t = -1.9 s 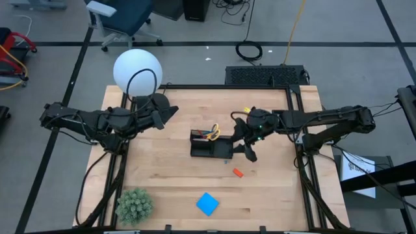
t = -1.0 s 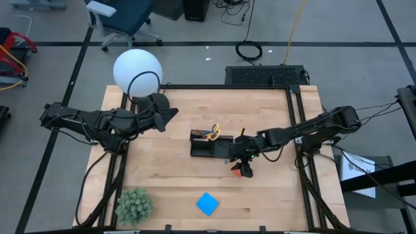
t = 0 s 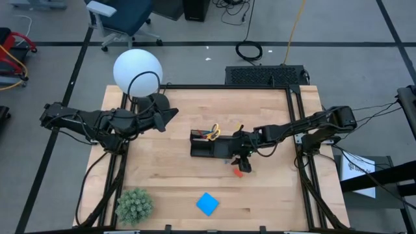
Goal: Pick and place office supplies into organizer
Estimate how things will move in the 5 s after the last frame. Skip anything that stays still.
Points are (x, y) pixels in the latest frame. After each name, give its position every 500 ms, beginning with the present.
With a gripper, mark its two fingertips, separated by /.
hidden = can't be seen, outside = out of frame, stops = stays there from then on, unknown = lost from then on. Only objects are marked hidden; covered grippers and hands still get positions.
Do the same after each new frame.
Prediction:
black desk organizer: (211, 146) (211, 145) (208, 143) (207, 142) stops
yellow-handled scissors: (213, 133) (213, 133) (209, 130) (207, 129) stops

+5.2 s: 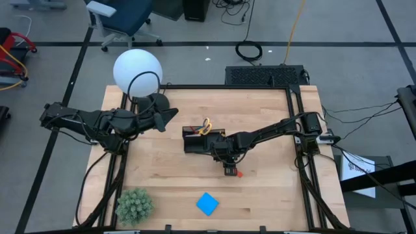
robot's right gripper: (225, 166)/(224, 160) (225, 166)/(225, 161) (225, 165)/(225, 163) (225, 164)/(225, 163) (225, 164)/(225, 164) (225, 164)/(226, 163) (225, 165)/(227, 160) (226, 167)/(229, 161) (223, 165)/(226, 160) (229, 170)/(232, 164) (226, 172)/(231, 163)

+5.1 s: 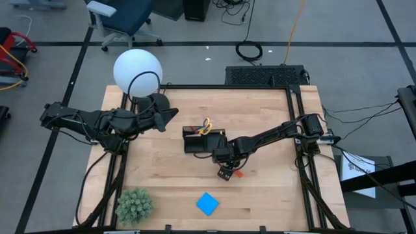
robot's right gripper: (225, 171)/(230, 163) (223, 168)/(228, 160) (224, 168)/(228, 161) (228, 172)/(233, 163) (229, 171)/(233, 163) (229, 170)/(232, 164) (230, 169)/(231, 167) (229, 170)/(230, 169) (228, 169)/(229, 168) (227, 164)/(227, 163) (218, 164)/(219, 163)

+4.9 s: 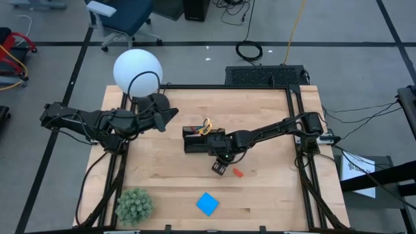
robot's right gripper: (221, 163)/(221, 162) (206, 166)/(207, 165) (196, 154)/(197, 153) (195, 145)/(196, 144) (196, 139)/(197, 138) (196, 140)/(197, 137) (195, 141)/(197, 137) (195, 147)/(197, 142) (206, 159)/(207, 153) (227, 157)/(230, 152) (233, 164)/(237, 160)

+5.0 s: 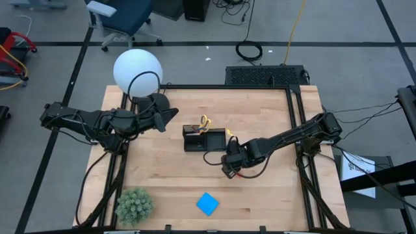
robot's right gripper: (233, 164)/(237, 160) (233, 165)/(238, 162) (235, 168)/(239, 164) (237, 171)/(241, 167) (236, 174)/(240, 170) (238, 175)/(241, 171) (238, 174)/(241, 170) (238, 177)/(241, 173) (238, 178)/(241, 174) stops

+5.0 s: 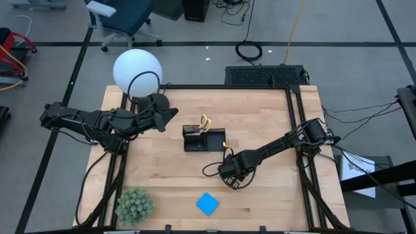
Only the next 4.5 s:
red eraser: hidden hidden hidden hidden (209, 159) (199, 146) (195, 143) (196, 140) hidden hidden
robot's right gripper: (241, 178)/(242, 176) (240, 176)/(241, 174) (238, 174)/(239, 172) (224, 170)/(225, 168) (210, 163)/(211, 162) (202, 149)/(203, 148) (197, 145)/(198, 144) (197, 142)/(198, 141) stops

